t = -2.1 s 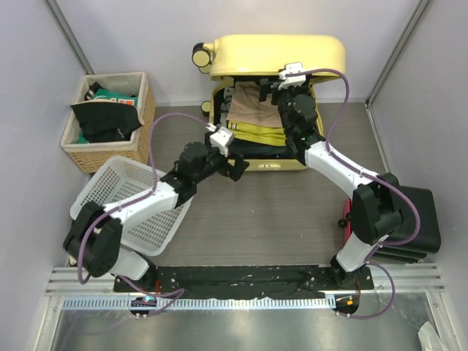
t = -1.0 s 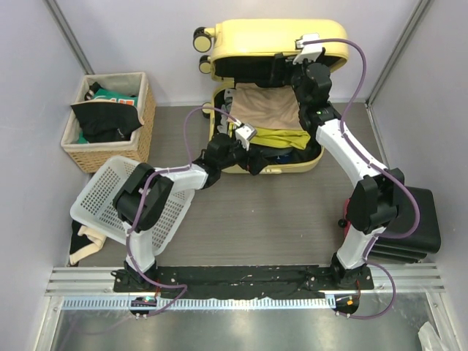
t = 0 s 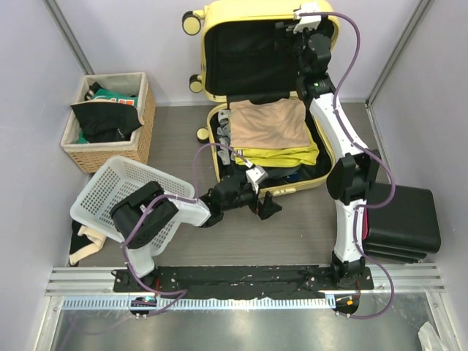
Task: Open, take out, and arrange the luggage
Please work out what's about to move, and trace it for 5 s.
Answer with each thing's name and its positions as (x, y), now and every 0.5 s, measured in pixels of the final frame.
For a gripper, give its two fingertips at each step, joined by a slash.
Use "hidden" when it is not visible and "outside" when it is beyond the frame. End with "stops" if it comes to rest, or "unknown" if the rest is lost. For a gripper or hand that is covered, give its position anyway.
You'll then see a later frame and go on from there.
white perforated plastic basket: (132, 205) (132, 205) (132, 205) (132, 205) (138, 203) (151, 200) stops
folded peach garment: (268, 124) (270, 129) (271, 132) (271, 132) (271, 132) (271, 132) (271, 132) (271, 132) (269, 131) (267, 130) (257, 137)
robot's left gripper: (269, 193)/(282, 209) (270, 202)/(285, 218) (257, 170)/(275, 189) (165, 151)/(189, 148) (183, 205)/(200, 197) (204, 176)/(219, 169) (205, 141)/(222, 137) (227, 150)/(239, 146) (240, 145)/(241, 145) (238, 137)/(239, 137) (227, 152)/(228, 152)
robot's right gripper: (279, 25)/(308, 19) (277, 33)/(303, 27) (274, 44)/(300, 33) (282, 94)/(302, 91) (277, 147)/(295, 147) (283, 152)/(302, 153) (291, 144)/(313, 145) (293, 150)/(314, 151) (293, 152)/(314, 152) (272, 163)/(293, 157) (262, 163)/(286, 153)

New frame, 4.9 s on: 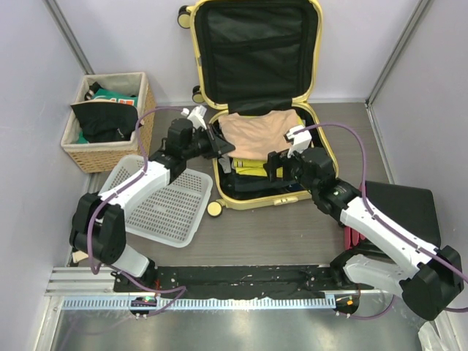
folded peach garment: (260, 135) (246, 144) (226, 165) (216, 174) (207, 177) (200, 180) (192, 185) (177, 192) (168, 197) (162, 203) (158, 207)
robot's left gripper: (232, 146)/(233, 146) (219, 160)/(220, 159) (195, 188)/(196, 188) (179, 200)/(180, 200) (169, 201)/(171, 201) (161, 200)/(162, 199) (150, 200)/(151, 199) (133, 206)/(134, 205) (120, 202)/(121, 201) (111, 202)/(114, 199) (100, 200)/(122, 180)
robot's right gripper: (264, 164)/(287, 155) (256, 167)/(279, 155) (252, 170)/(275, 158) (246, 169)/(268, 158) (237, 174)/(256, 169) (230, 188)/(240, 185) (221, 195)/(222, 194) (203, 210)/(204, 209) (190, 211)/(191, 210) (181, 217)/(183, 217) (170, 224)/(184, 216)

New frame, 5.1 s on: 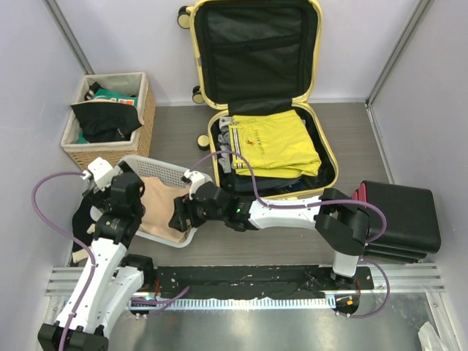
yellow shorts with striped trim: (275, 144) (275, 144) (275, 144) (275, 144) (275, 144) (275, 144) (276, 143) (278, 142) (280, 142) (278, 146) (264, 155)
robot's left gripper: (102, 194)/(124, 175) (141, 177)/(166, 169) (157, 212)/(176, 198) (149, 205)/(167, 191) (151, 176)/(171, 166) (181, 163)/(201, 157) (184, 162)/(204, 156) (192, 162)/(211, 156) (222, 147)/(238, 137) (250, 149)/(262, 138) (256, 147)/(256, 147)
robot's right gripper: (170, 224)/(184, 215) (185, 194)/(200, 184) (201, 192)/(217, 184) (211, 186)/(227, 180) (250, 157)/(271, 150) (236, 174)/(253, 155) (240, 170)/(251, 155) (248, 155)/(249, 154) (259, 157)/(261, 156) (262, 159)/(264, 158) (259, 163)/(268, 158)

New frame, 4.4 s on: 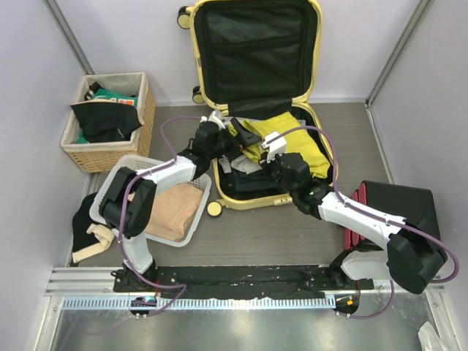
white perforated plastic basket: (151, 200) (151, 200) (151, 200) (151, 200) (151, 200) (150, 200) (149, 200) (146, 200) (140, 200) stops
folded peach garment: (165, 209) (165, 209) (165, 209) (163, 209) (157, 209) (156, 209) (153, 209) (149, 208) (145, 208) stops
yellow shorts with striped trim: (282, 143) (267, 153) (253, 162) (231, 176) (216, 189) (210, 193) (201, 199) (186, 202) (169, 201) (162, 199) (159, 196)
robot's left gripper: (247, 149)/(260, 138) (258, 145)/(258, 144) (240, 154)/(241, 154) (195, 179)/(196, 178) (184, 190)/(185, 189) (181, 193)/(183, 193) (175, 193)/(176, 193) (159, 193)/(161, 193) (143, 189)/(145, 189) (137, 182)/(139, 182) (135, 181)/(137, 181)
robot's right gripper: (261, 160)/(263, 159) (263, 160)/(265, 159) (252, 160)/(273, 148) (255, 155)/(277, 145) (250, 159)/(272, 149) (236, 180)/(251, 174) (235, 190)/(236, 190) (213, 205)/(214, 205) (190, 206)/(190, 206) stops

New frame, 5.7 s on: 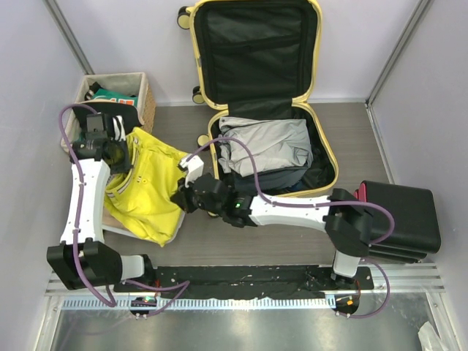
yellow shorts with striped trim: (147, 187) (142, 196) (144, 197) (142, 198) (143, 200) (145, 202) stops
robot's left gripper: (124, 170)/(127, 169) (120, 181)/(122, 180) (121, 189)/(123, 188) (90, 180)/(114, 174) (109, 174)/(127, 162) (125, 190)/(140, 176) (99, 151)/(123, 137) (160, 137)/(186, 134) (167, 139)/(189, 133) (173, 142)/(193, 136) (192, 146)/(212, 141)
robot's right gripper: (173, 198)/(174, 198) (170, 207)/(170, 207) (167, 209)/(168, 209) (161, 216)/(171, 206) (144, 197)/(152, 188) (154, 210)/(164, 199) (165, 177)/(183, 155) (225, 148)/(246, 135) (226, 165)/(245, 152) (235, 160)/(242, 157) (253, 155)/(254, 155)

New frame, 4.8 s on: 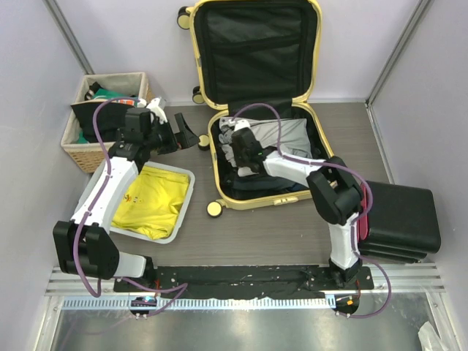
light grey garment: (266, 146) (275, 145) (282, 146) (286, 146) (285, 147) (283, 148) (248, 155) (212, 163) (199, 167) (196, 170) (195, 171)
folded dark navy garment: (268, 167) (279, 168) (286, 169) (288, 170) (288, 170) (286, 170) (253, 177) (217, 187) (203, 193) (199, 196) (197, 197)
robot's left gripper: (179, 145)/(199, 139) (217, 145)/(236, 139) (244, 147)/(261, 137) (256, 147)/(271, 137) (257, 153)/(271, 143) (267, 148)/(276, 142) (248, 150)/(250, 149) (181, 163)/(183, 162) (164, 175)/(167, 174) stops
robot's right gripper: (241, 157)/(242, 157) (257, 151)/(259, 151) (263, 156)/(265, 156) (266, 156)/(267, 156) (264, 158)/(266, 158) (266, 157)/(268, 157) (254, 149)/(275, 143) (244, 154)/(262, 148) (232, 160)/(244, 157) (224, 171)/(236, 171) (224, 175)/(224, 175)

